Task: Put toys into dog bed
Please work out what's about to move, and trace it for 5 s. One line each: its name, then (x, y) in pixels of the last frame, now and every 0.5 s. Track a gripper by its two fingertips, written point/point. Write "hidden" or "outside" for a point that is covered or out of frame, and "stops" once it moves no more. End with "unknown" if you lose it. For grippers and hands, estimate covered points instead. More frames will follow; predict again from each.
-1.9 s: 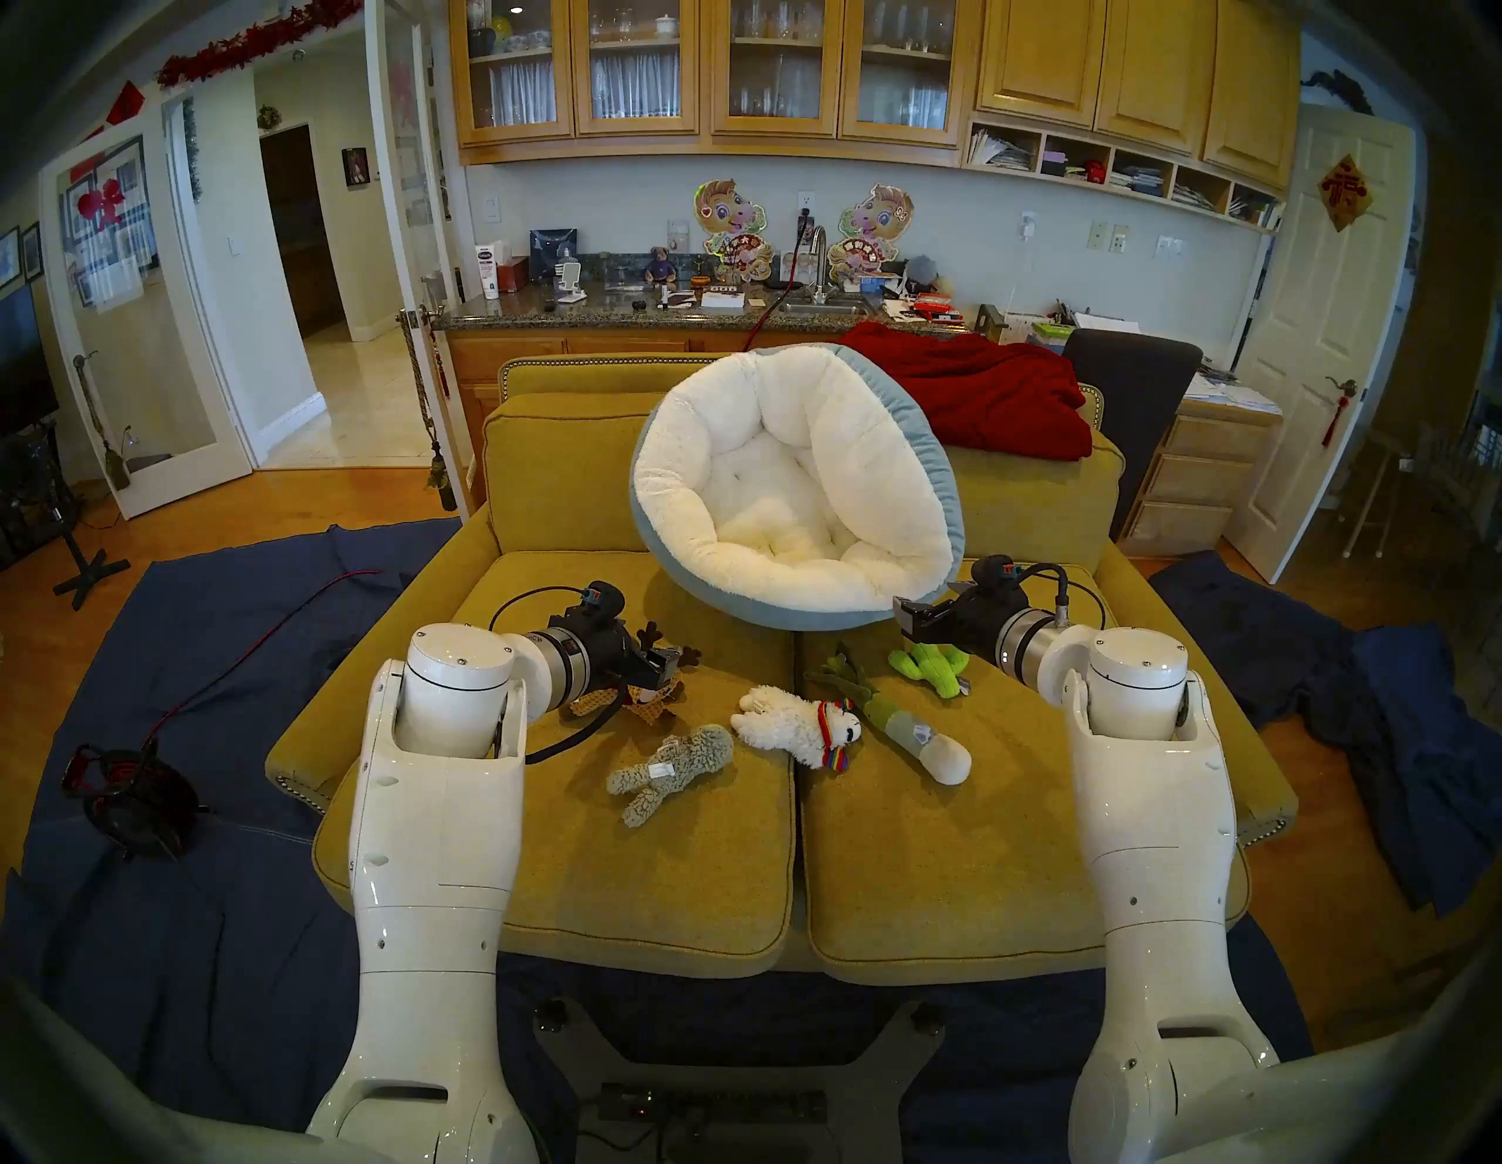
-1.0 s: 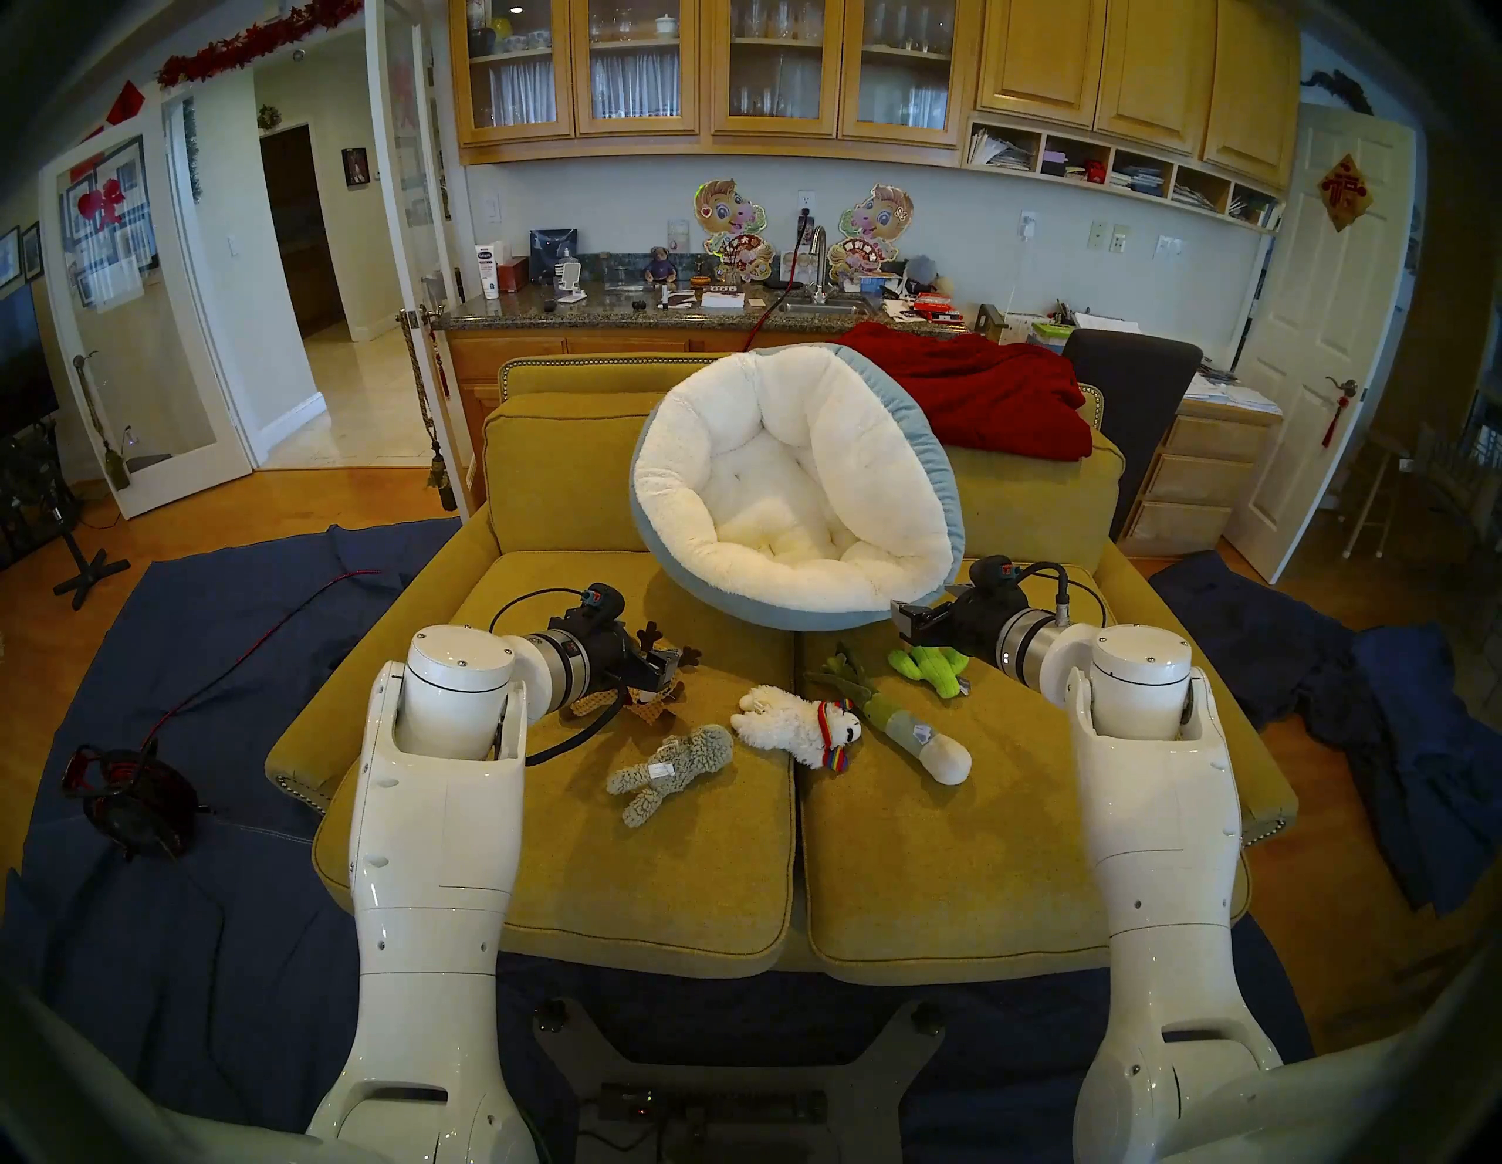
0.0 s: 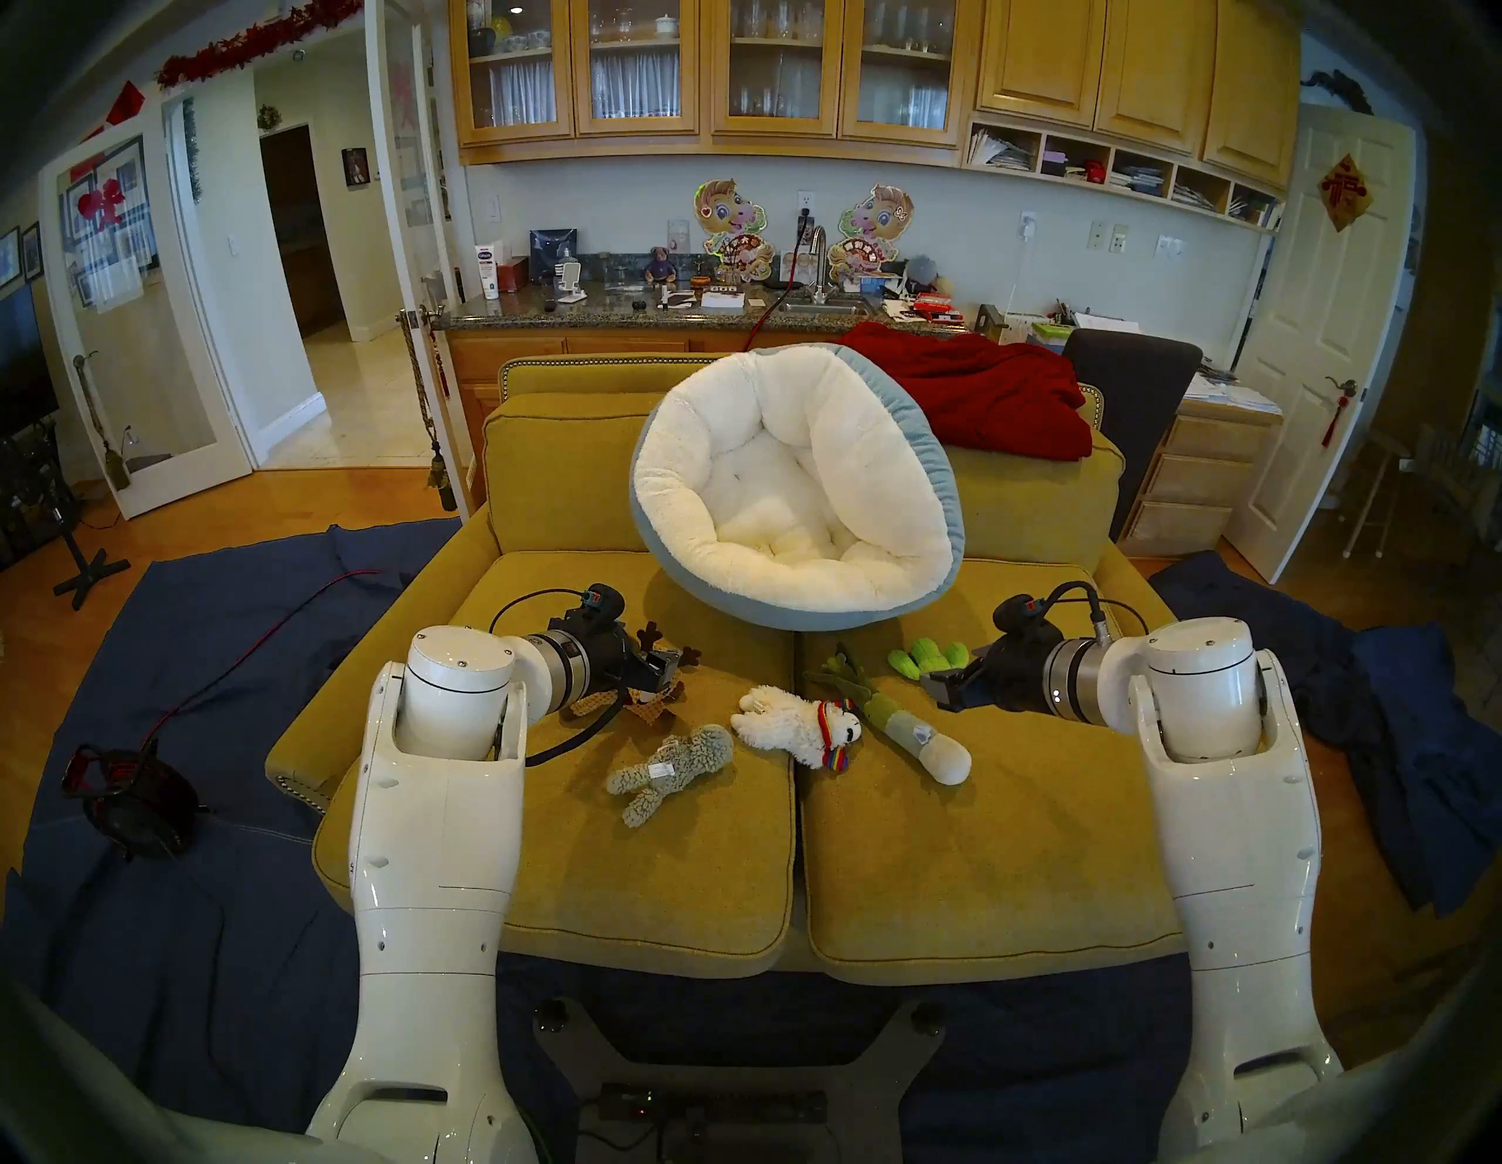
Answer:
green and white plush leek: (899, 723) (899, 723) (899, 723) (899, 722) (899, 721) (903, 715) (930, 672) (914, 629) (886, 587) (858, 546) (830, 527)
robot's right gripper: (996, 652)/(945, 676) (985, 691)/(936, 718) (985, 710)/(939, 737) (980, 725)/(935, 753) (979, 734)/(934, 763) (958, 743)/(953, 746) (995, 698)/(991, 701) (1000, 638)/(996, 640) (989, 572)/(986, 574) (946, 557)/(943, 559) (896, 534)/(892, 536)

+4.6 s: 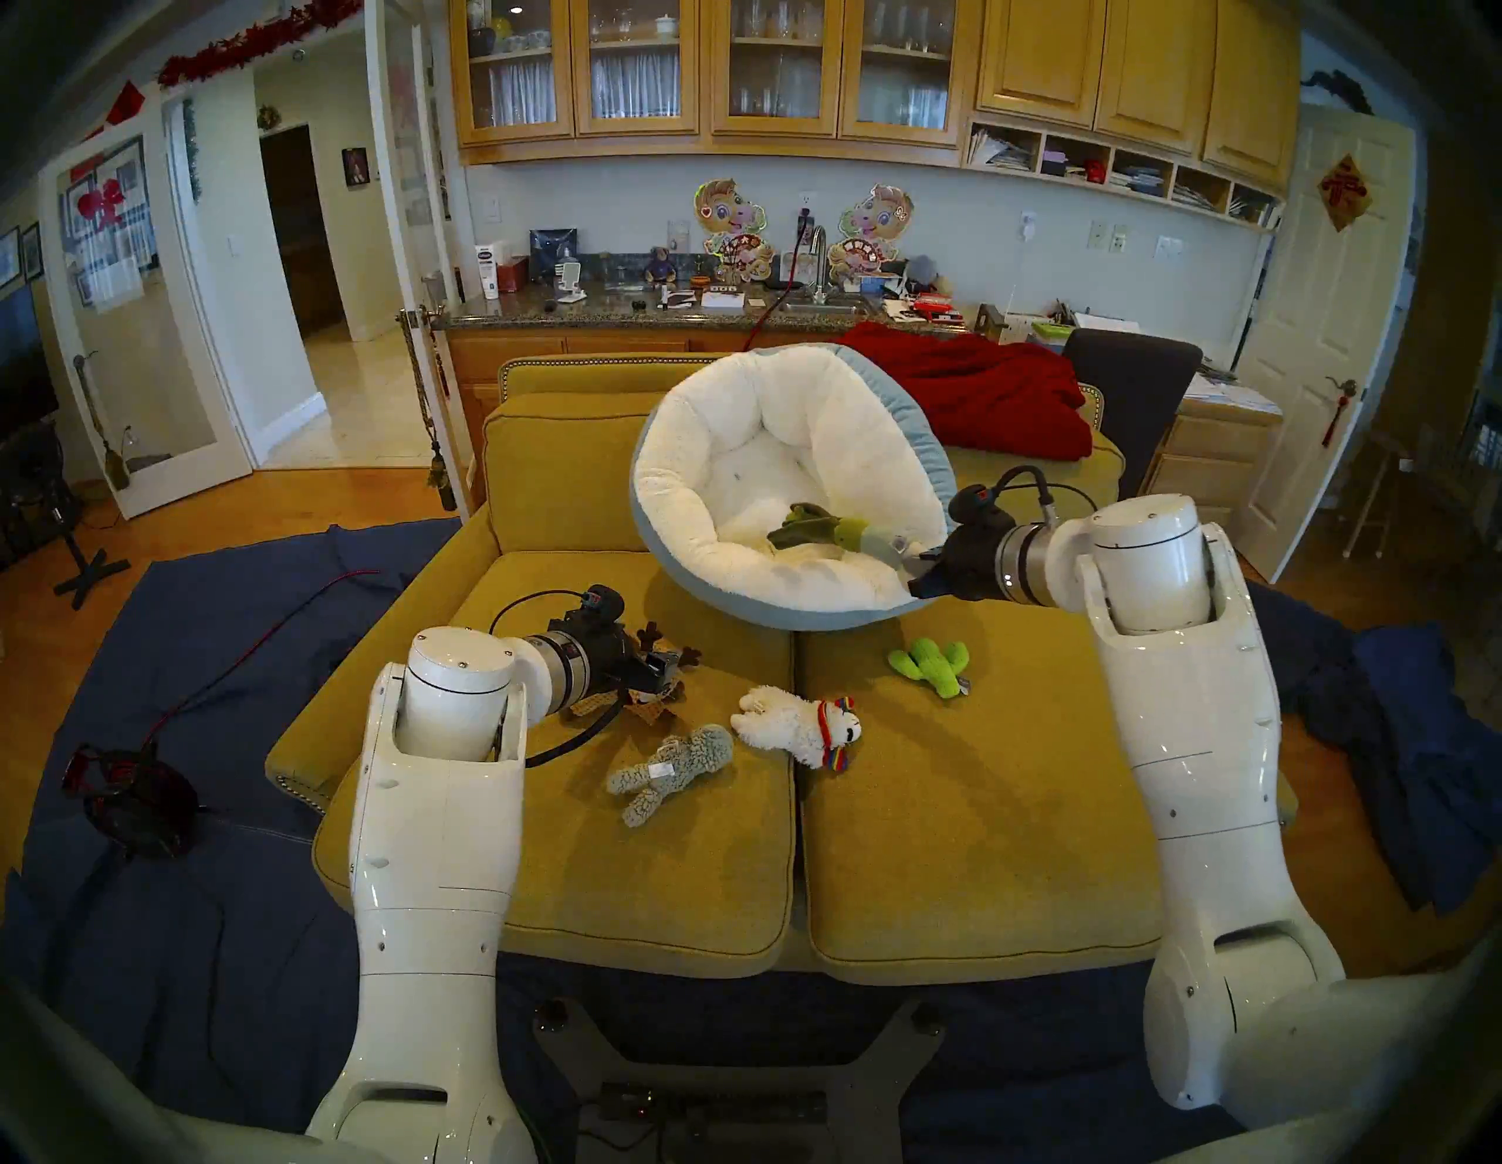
green and white plush leek: (852, 537) (825, 524) (798, 511) (776, 503) (774, 520) (772, 533) stops
robot's right gripper: (935, 560)/(931, 562) (886, 527)/(882, 529) (845, 529)/(842, 530) (833, 521)/(829, 523) (823, 518)/(811, 523) (862, 461)/(809, 478) (920, 471)/(867, 487) (982, 521)/(931, 535) (996, 583)/(949, 603) (1002, 638)/(957, 666) (991, 653)/(946, 680)

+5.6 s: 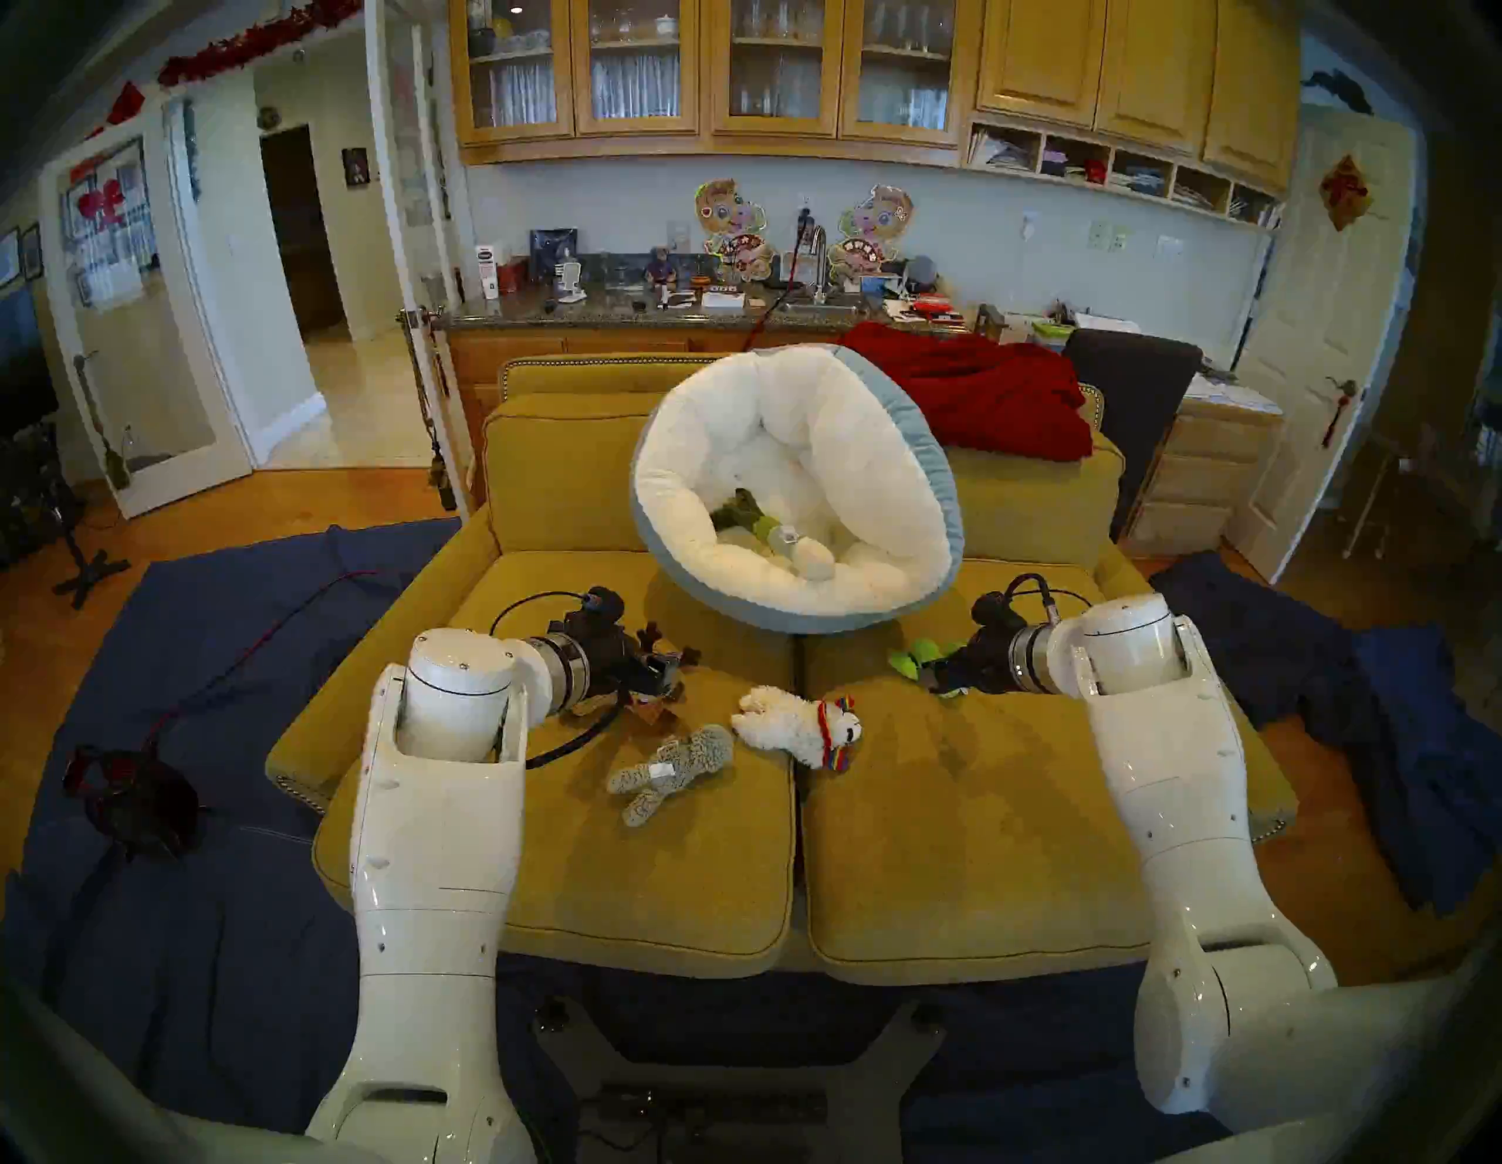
green plush cactus: (932, 669) (932, 669) (933, 657) (941, 632) (953, 597) (965, 563) (925, 542) (872, 524) (828, 512) (798, 507) (767, 507)
robot's right gripper: (982, 652)/(936, 670) (977, 660)/(931, 673) (955, 667)/(948, 669) (977, 643)/(973, 645) (1042, 658)/(1038, 659) (1011, 585)/(1008, 587) (961, 524)/(958, 526) (904, 511)/(902, 513) (860, 519)/(857, 521) (827, 512)/(824, 514) (794, 515)/(791, 516)

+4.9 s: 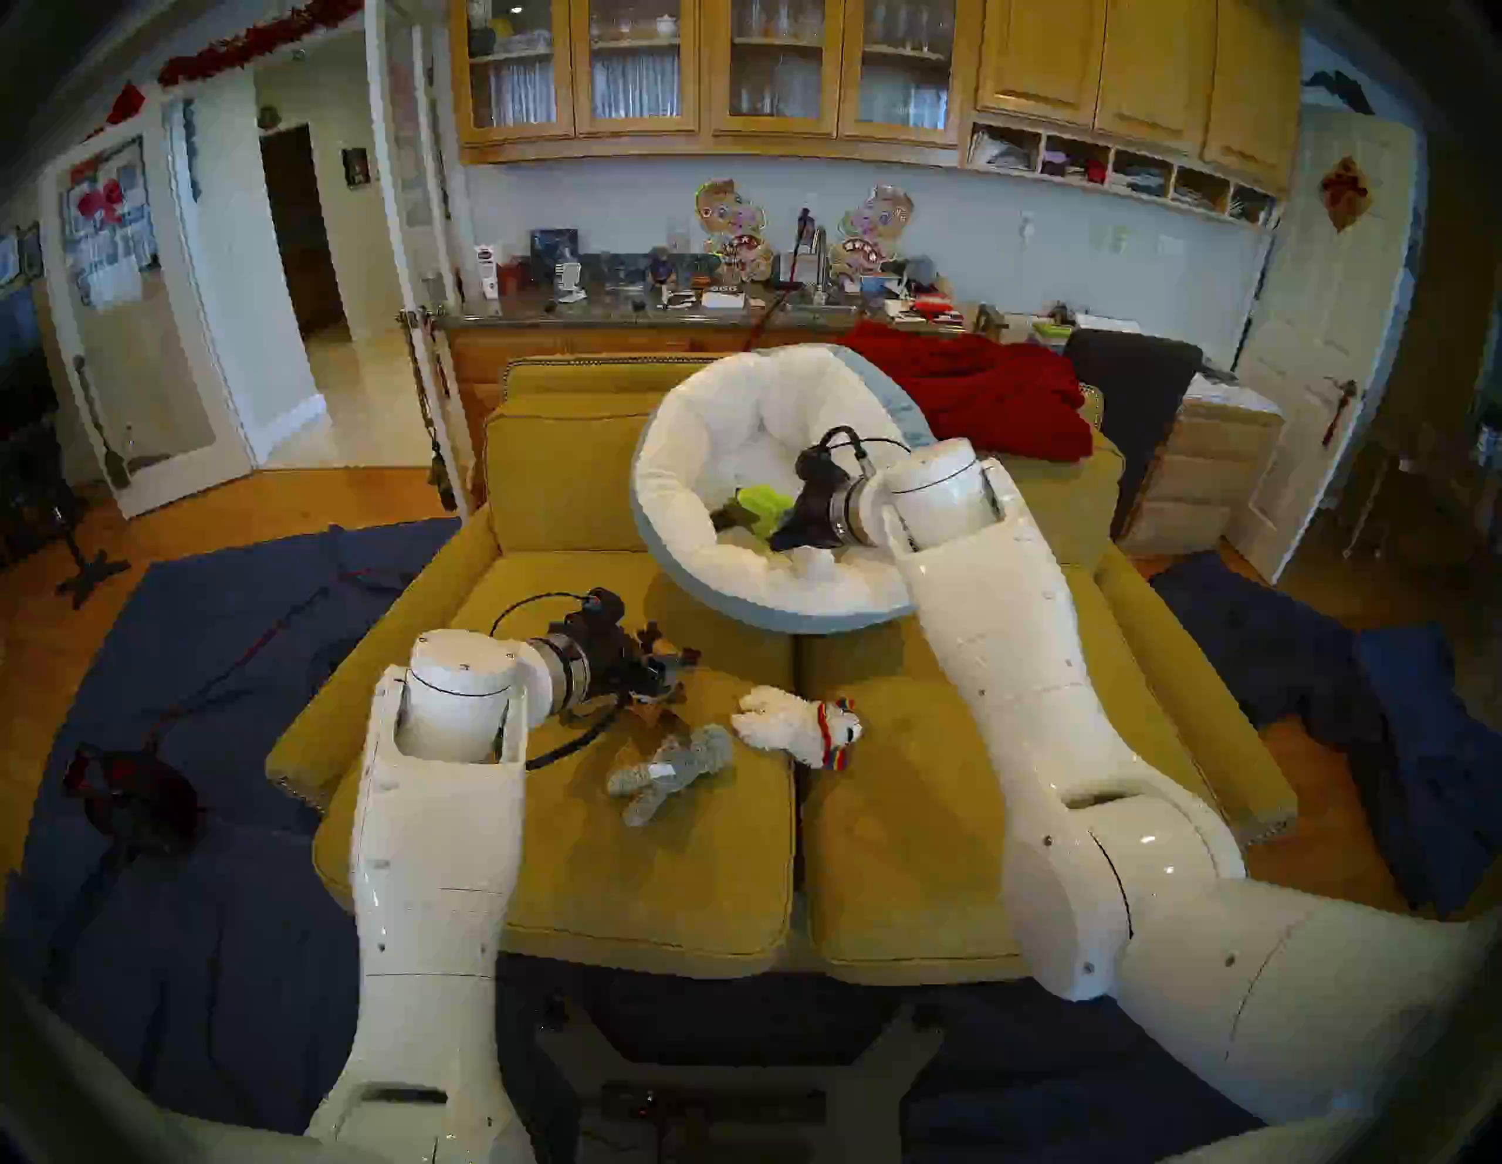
robot's right gripper: (799, 515)/(797, 517) (778, 506)/(775, 507) (777, 499)/(775, 501) (783, 488)/(781, 489) (807, 460)/(764, 487) (830, 424)/(786, 447) (858, 437)/(814, 460) (880, 444)/(838, 468) (907, 466)/(870, 492) (922, 480)/(892, 511) (944, 498)/(923, 538)

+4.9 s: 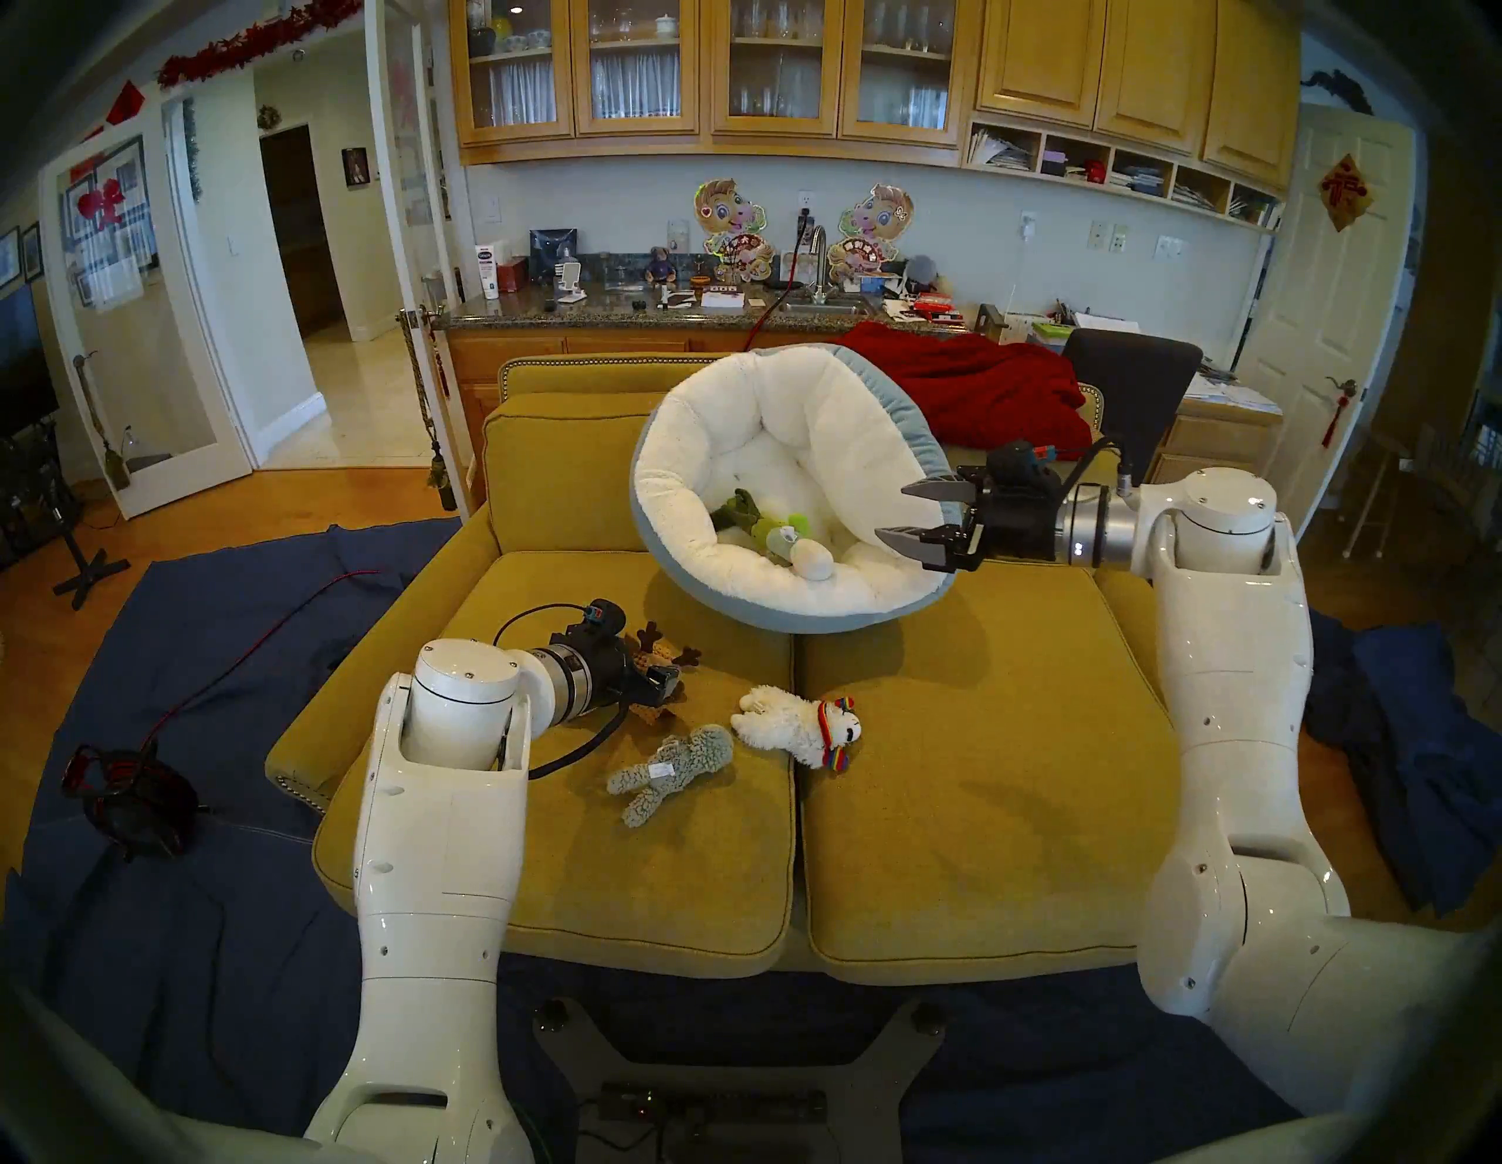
robot's right gripper: (937, 494)/(915, 533) (952, 521)/(931, 565) (911, 578)/(884, 622) (919, 614)/(879, 651) (917, 655)/(864, 684) (910, 673)/(856, 702) stops

